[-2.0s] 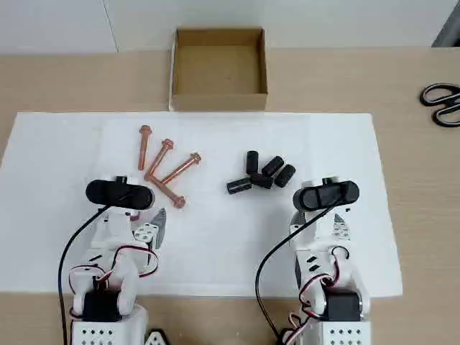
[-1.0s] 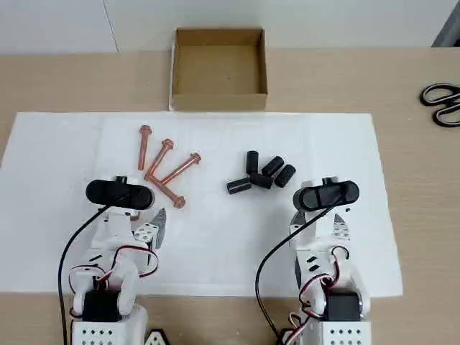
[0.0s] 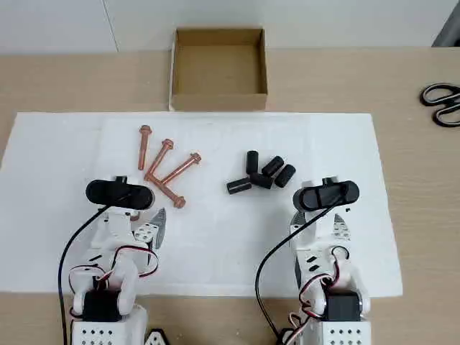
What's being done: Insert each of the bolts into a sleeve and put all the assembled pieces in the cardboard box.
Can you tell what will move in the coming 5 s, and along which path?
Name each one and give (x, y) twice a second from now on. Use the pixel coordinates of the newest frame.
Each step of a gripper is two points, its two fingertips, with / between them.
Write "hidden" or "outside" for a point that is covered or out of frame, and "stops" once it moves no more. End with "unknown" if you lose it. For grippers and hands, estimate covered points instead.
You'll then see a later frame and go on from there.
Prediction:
left gripper: (130, 206)/(164, 208) (130, 206)/(164, 208) (130, 206)/(164, 208) (133, 206)/(167, 208) (138, 206)/(172, 208) (126, 191)/(162, 194) (110, 173)/(149, 175) (98, 156)/(139, 158) (105, 147)/(144, 150) (106, 149)/(145, 153) (110, 157)/(148, 161)
right gripper: (303, 202)/(333, 202) (303, 202)/(333, 202) (303, 202)/(333, 202) (302, 202)/(331, 202) (299, 202)/(328, 201) (315, 190)/(347, 189) (336, 175)/(371, 174) (353, 152)/(392, 152) (354, 108)/(391, 111) (329, 127)/(361, 128) (299, 150)/(327, 152)

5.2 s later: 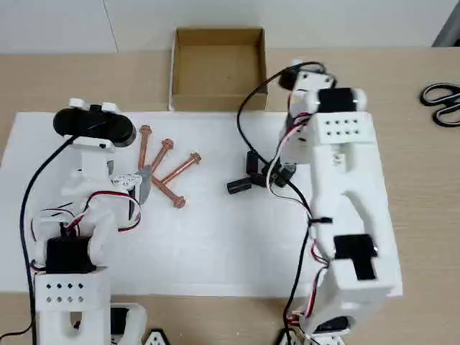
right gripper: (287, 160)/(314, 161) (278, 168)/(303, 174) (274, 170)/(298, 178) (275, 170)/(298, 180) (278, 170)/(300, 180) (278, 170)/(297, 184) (278, 170)/(293, 188) (278, 170)/(291, 188) (278, 170)/(289, 184) (282, 171)/(292, 183) (285, 174)/(295, 186)

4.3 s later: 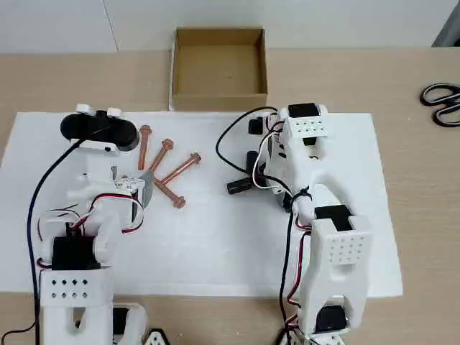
left gripper: (115, 166)/(152, 170) (111, 162)/(146, 164) (108, 158)/(139, 158) (106, 151)/(136, 150) (113, 135)/(141, 133) (86, 141)/(114, 135) (82, 152)/(109, 145) (83, 154)/(110, 148) (89, 154)/(116, 148) (106, 150)/(134, 147) (114, 151)/(142, 149)
right gripper: (280, 170)/(290, 182) (284, 173)/(294, 185) (287, 175)/(297, 187) stops

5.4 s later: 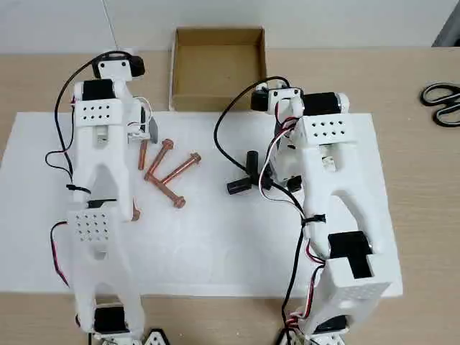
copper bolt: (144, 147) (144, 147) (144, 147) (140, 147) (132, 127) (109, 111) (76, 138) (123, 141) (170, 145) (217, 148) (230, 148)
black sleeve: (296, 183) (296, 183) (296, 183) (296, 183) (297, 183) hidden hidden hidden hidden (246, 202) (246, 202)
left gripper: (129, 144)/(156, 143) (134, 146)/(152, 145) (134, 147)/(151, 146) (137, 145)/(145, 145) (127, 124)/(136, 124) (104, 105)/(114, 105) (68, 129)/(82, 129) (116, 133)/(130, 133) (165, 137)/(177, 138) (213, 141)/(225, 142) (226, 140)/(239, 142)
right gripper: (290, 178)/(300, 190) (290, 178)/(300, 190) (290, 178)/(300, 190) (290, 178)/(300, 190) (290, 178)/(300, 190) (304, 155)/(321, 153) (310, 183)/(330, 176) (286, 189)/(305, 183) (261, 196)/(279, 189) (236, 202)/(254, 196) (236, 202)/(254, 196)

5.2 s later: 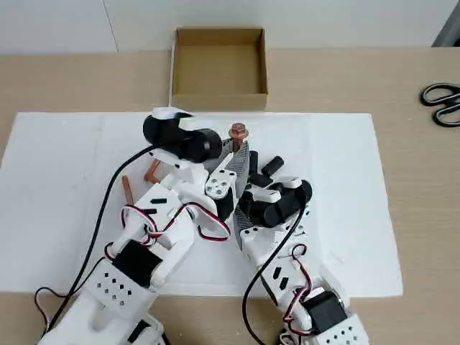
copper bolt: (236, 147) (243, 160) (252, 172) (249, 174) (247, 176) (246, 181) (244, 189) (246, 197) (247, 202) (246, 205) (245, 206)
left gripper: (231, 139)/(245, 142) (239, 151)/(253, 153) (247, 163)/(261, 166) (245, 165)/(259, 169) (243, 167)/(257, 171) (242, 173)/(256, 177) (239, 181)/(252, 185) (239, 190)/(261, 200) (225, 192)/(258, 207) (202, 189)/(245, 204) (152, 185)/(204, 192)

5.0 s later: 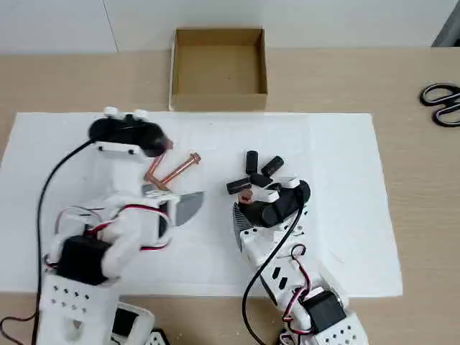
copper bolt: (245, 206) (265, 195) (270, 174) hidden hidden hidden hidden hidden hidden (249, 78) (249, 78)
black sleeve: (245, 205) (262, 200) hidden hidden hidden hidden hidden hidden hidden (251, 81) (251, 81)
left gripper: (152, 185)/(204, 192) (102, 203)/(156, 205) stops
right gripper: (235, 203)/(253, 197) (255, 193)/(273, 187) (255, 160)/(273, 154) (238, 93)/(255, 86) (245, 59)/(260, 55) (240, 53)/(255, 49) (238, 69)/(252, 65) (238, 71)/(257, 63) (236, 59)/(268, 42) (260, 35)/(295, 27) (280, 29)/(325, 22)

